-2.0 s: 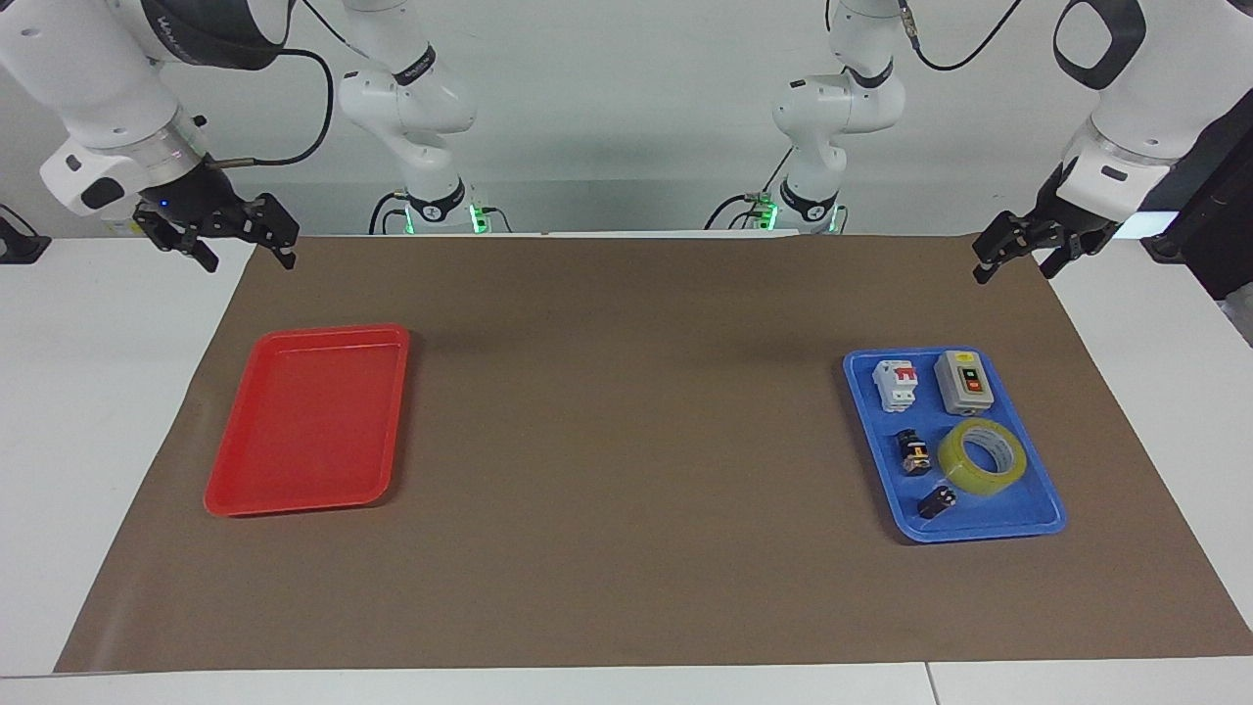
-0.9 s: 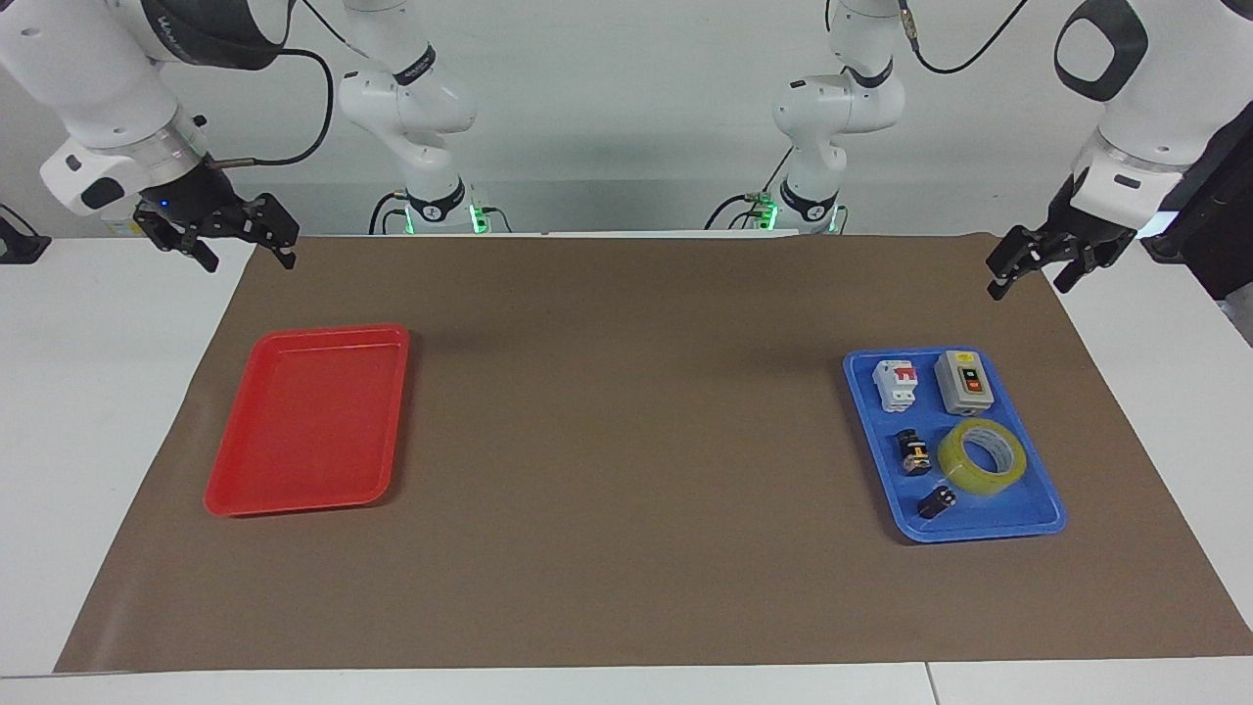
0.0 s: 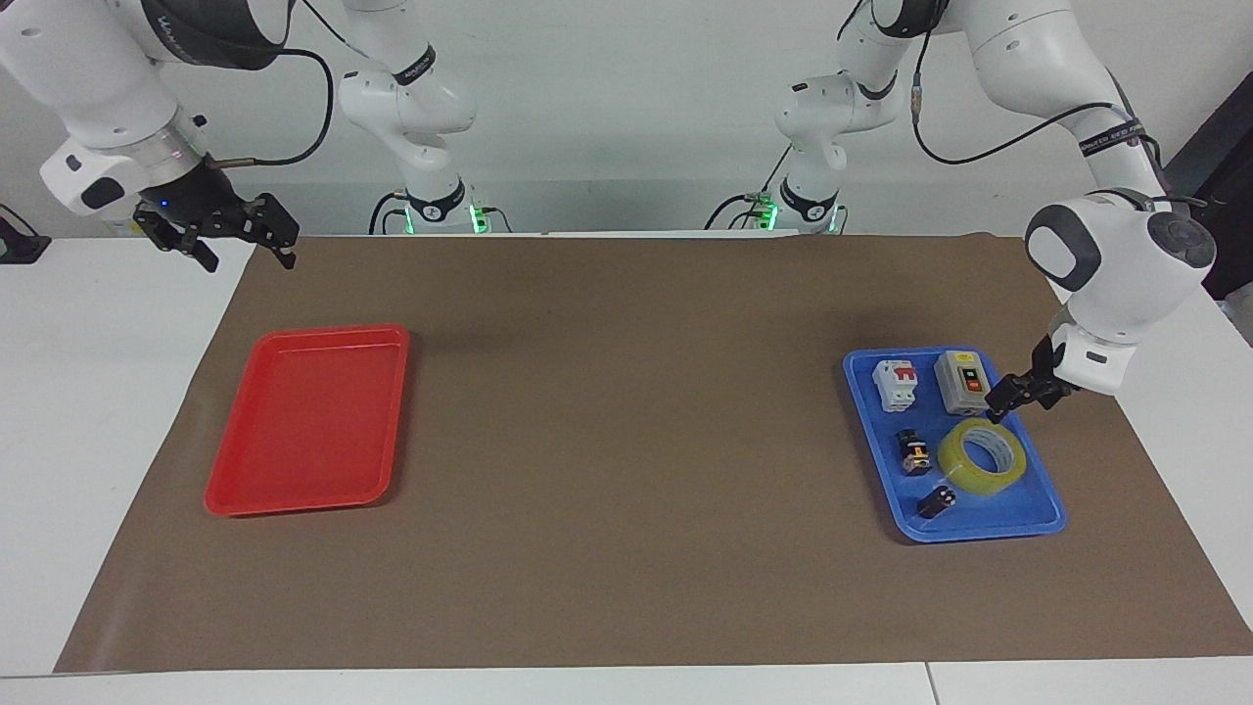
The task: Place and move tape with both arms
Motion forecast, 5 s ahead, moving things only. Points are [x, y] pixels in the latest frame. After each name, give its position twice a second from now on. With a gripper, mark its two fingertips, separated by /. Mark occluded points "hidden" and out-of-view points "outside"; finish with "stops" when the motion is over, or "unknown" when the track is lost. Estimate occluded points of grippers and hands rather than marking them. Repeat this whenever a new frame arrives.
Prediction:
yellow tape roll: [981, 456] [981, 456] [981, 456] [979, 455] [968, 446] [976, 417] [883, 402] [702, 403] [624, 421] stops
robot's left gripper: [997, 418]/[1045, 404] [997, 423]/[1037, 403] [983, 447]/[1020, 426] [981, 448]/[1018, 427] [975, 446]/[992, 437] [993, 422]/[1002, 418] [903, 401]/[914, 397] [722, 406]/[733, 402] [644, 425]/[656, 422] [625, 422]/[663, 414] [706, 389]/[758, 375]
robot's right gripper: [216, 266]/[288, 263] [216, 266]/[288, 263] [216, 266]/[288, 263] [216, 266]/[288, 263] [216, 266]/[288, 263] [216, 266]/[289, 263] [216, 266]/[289, 263] [217, 266]/[289, 263] [218, 265]/[290, 263] [222, 266]/[293, 263] [266, 275]/[338, 267]

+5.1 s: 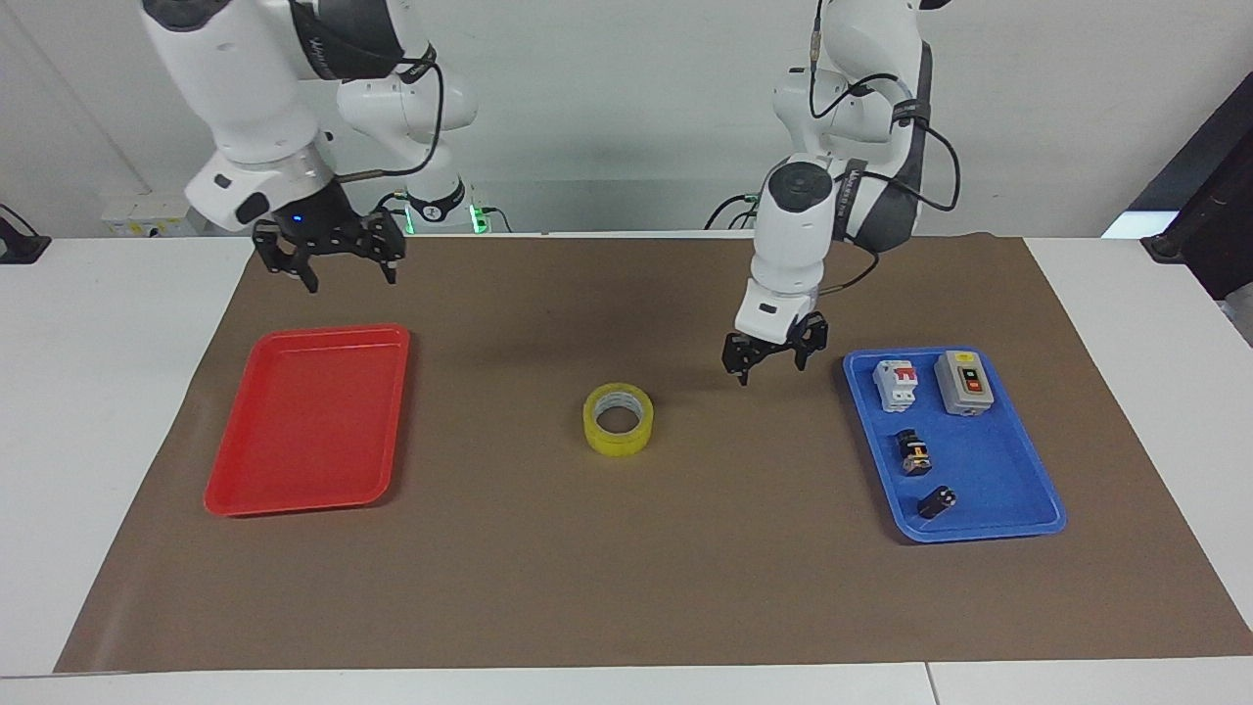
yellow tape roll: [619, 419] [619, 419] [619, 419] [613, 419] [584, 417] [386, 407] [296, 397] [319, 395] stops
robot's left gripper: [741, 383]/[793, 369] [873, 374]/[928, 359] [966, 309]/[1028, 298] [969, 284]/[1028, 273] [965, 280]/[1024, 269] stops
robot's right gripper: [314, 286]/[386, 278] [524, 377]/[587, 373] [560, 426]/[614, 421] [567, 426]/[600, 423] [552, 415]/[565, 415] [338, 411]/[353, 409] [253, 405]/[267, 403] [281, 403]/[294, 400] [276, 397]/[299, 393] [208, 351]/[278, 341] [181, 269]/[259, 266]

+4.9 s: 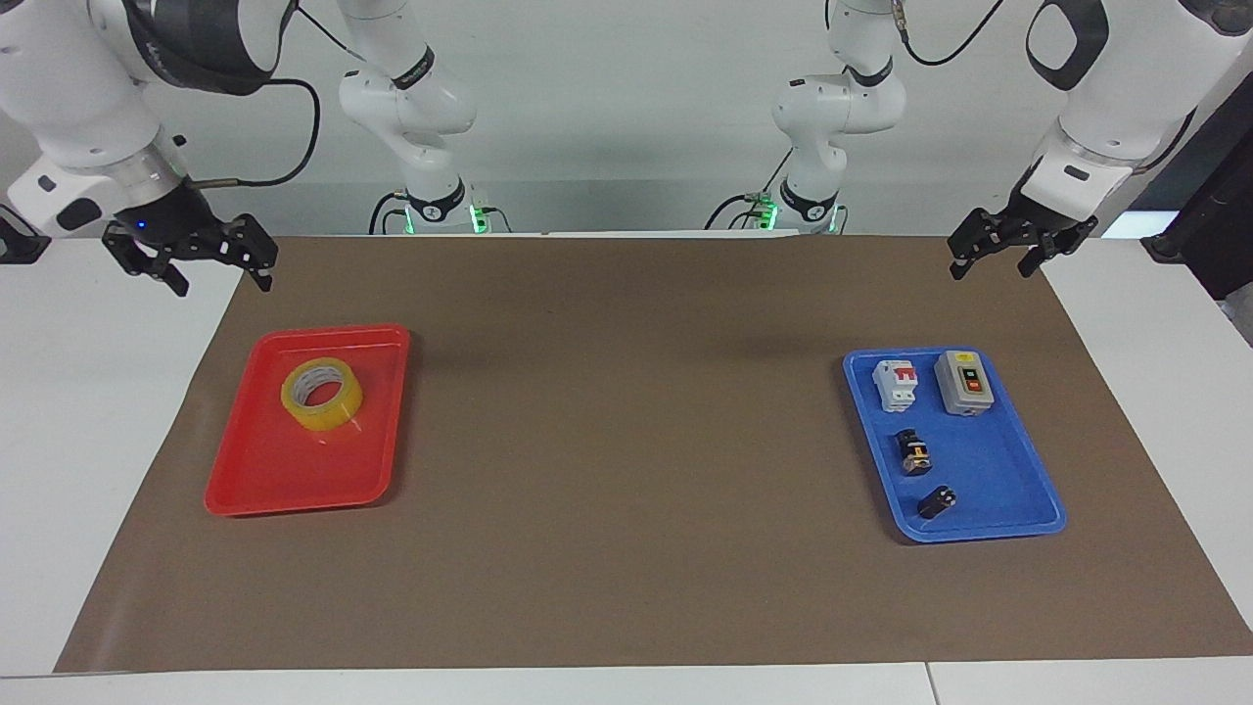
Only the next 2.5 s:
robot's right gripper: [187, 291]/[264, 287] [204, 248]/[279, 244] [223, 254]/[298, 249] [250, 252]/[325, 248] [243, 250]/[317, 247] [240, 249]/[314, 246]

